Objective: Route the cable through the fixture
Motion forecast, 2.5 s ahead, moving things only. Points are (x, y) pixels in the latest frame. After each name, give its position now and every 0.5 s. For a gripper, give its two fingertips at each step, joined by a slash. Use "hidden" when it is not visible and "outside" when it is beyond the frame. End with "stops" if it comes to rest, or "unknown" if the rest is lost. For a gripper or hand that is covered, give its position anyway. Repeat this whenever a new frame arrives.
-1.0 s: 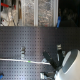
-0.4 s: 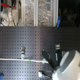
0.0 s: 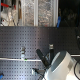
white cable with green marker: (40, 60) (39, 59) (38, 58) (38, 57) (37, 55) (36, 53)
robot's right gripper: (49, 64)/(50, 64) (46, 61)/(47, 60) (46, 58)/(46, 58) (46, 58)/(46, 57) (45, 57)/(45, 56) (42, 54)/(42, 53)

